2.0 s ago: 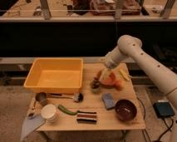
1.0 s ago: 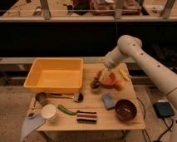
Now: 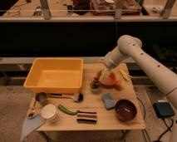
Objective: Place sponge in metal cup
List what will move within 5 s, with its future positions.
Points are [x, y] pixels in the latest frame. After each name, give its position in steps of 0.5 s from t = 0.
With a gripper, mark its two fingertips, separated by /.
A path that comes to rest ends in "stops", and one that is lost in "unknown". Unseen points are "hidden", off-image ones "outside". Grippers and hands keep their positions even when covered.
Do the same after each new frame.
robot's right gripper: [100, 79]/[98, 63] [100, 79]/[98, 63] [100, 80]/[100, 63] [102, 85]/[103, 68] [105, 89]/[107, 73] [105, 90]/[108, 74] [106, 92]/[110, 77] [104, 98]/[108, 83] [104, 104]/[108, 90] [105, 107]/[111, 93] [104, 107]/[109, 97]

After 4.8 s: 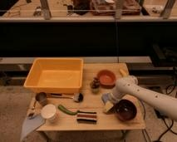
blue sponge: [108, 101] [109, 101] [109, 101] [108, 101] [105, 100] [99, 97] [93, 94] [89, 95] [85, 96] [69, 96] [58, 96]
robot's right gripper: [104, 109]/[110, 96] [105, 105]/[108, 99] [107, 102]/[107, 101] [107, 103]/[107, 102] [106, 101]/[107, 100] [105, 100]/[106, 99] [95, 95]/[95, 93] [93, 94]/[93, 93] [90, 95]/[90, 94] [70, 95]/[70, 94] [53, 94]/[53, 93]

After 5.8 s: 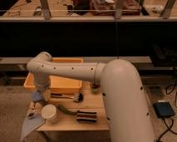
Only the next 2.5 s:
blue sponge: [40, 96] [39, 96] [39, 94] stops
robot's right gripper: [42, 95]/[42, 94] [42, 94]/[41, 93] [41, 93]/[41, 92] [41, 94]/[38, 90] [45, 98]/[34, 86] [46, 99]/[34, 86]

